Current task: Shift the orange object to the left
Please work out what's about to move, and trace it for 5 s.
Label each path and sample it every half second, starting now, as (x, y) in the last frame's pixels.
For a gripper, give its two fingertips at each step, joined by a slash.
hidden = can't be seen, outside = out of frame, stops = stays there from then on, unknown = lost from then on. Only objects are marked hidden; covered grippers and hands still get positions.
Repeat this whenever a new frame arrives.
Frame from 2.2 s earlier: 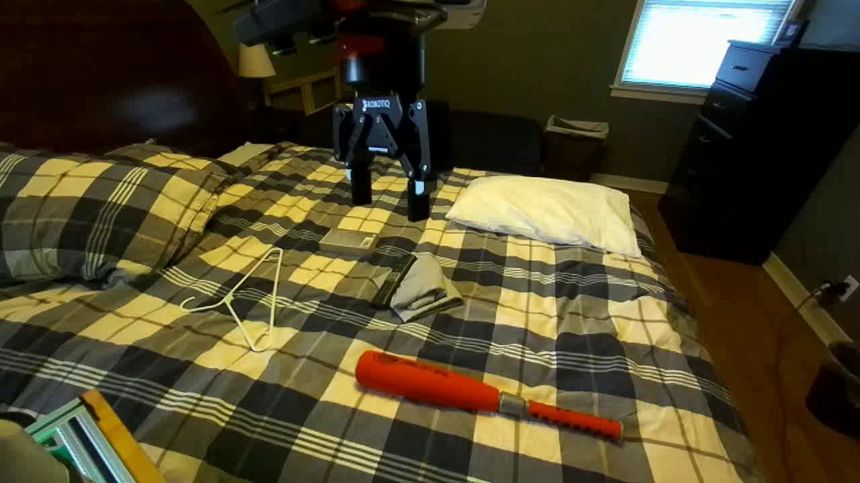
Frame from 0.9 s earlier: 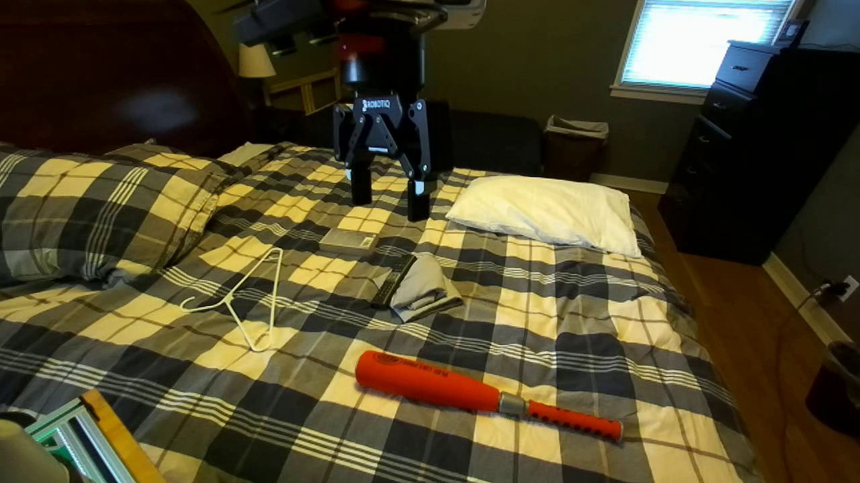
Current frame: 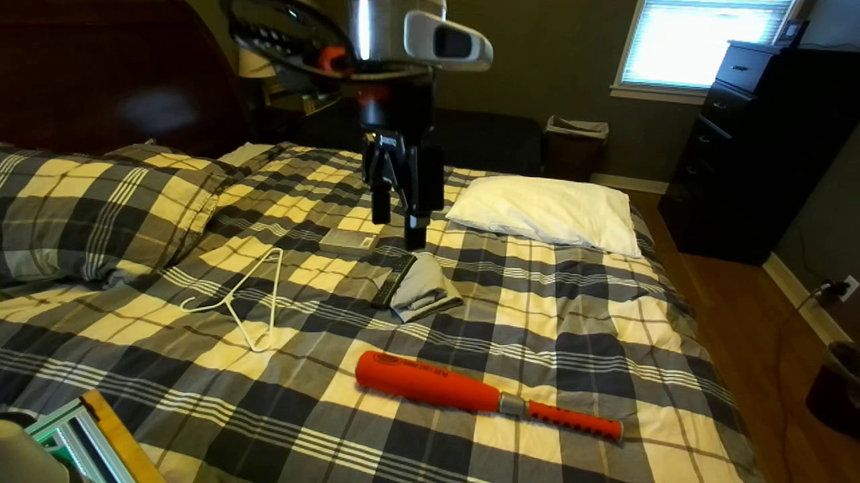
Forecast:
orange toy baseball bat: (476, 396) (476, 396) (476, 396) (476, 396) (476, 396) (476, 396) (476, 396) (476, 396) (466, 383) (448, 358) (430, 333)
gripper: (416, 247)/(383, 225) (431, 310)/(413, 280) (428, 301)/(422, 266) (425, 351)/(431, 310) (418, 374)/(426, 334) (407, 391)/(419, 352) (407, 395)/(418, 358) (440, 393)/(447, 356) (442, 411)/(448, 375) (445, 406)/(449, 385) (432, 365)/(432, 349)

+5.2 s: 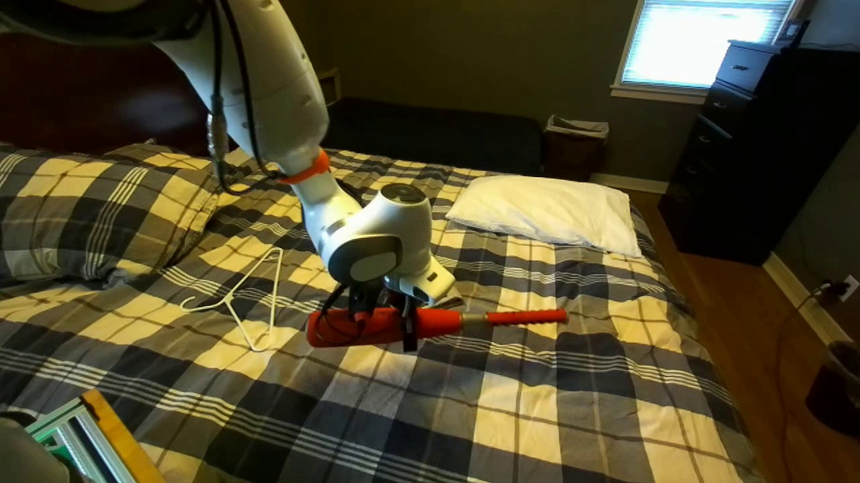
orange toy baseball bat: (423, 323) (361, 287) (337, 255) (315, 225) (320, 228) (331, 249) (330, 240) (344, 238) (360, 249) (371, 256) (374, 260)
gripper: (409, 345)/(407, 329) (348, 314)/(343, 300) (344, 292)/(337, 280) (324, 238)/(314, 229) (329, 239)/(319, 230) (337, 266)/(327, 259) (336, 252)/(326, 246) (350, 250)/(340, 244) (368, 256)/(359, 251) (378, 268)/(369, 262) (384, 247)/(367, 237)

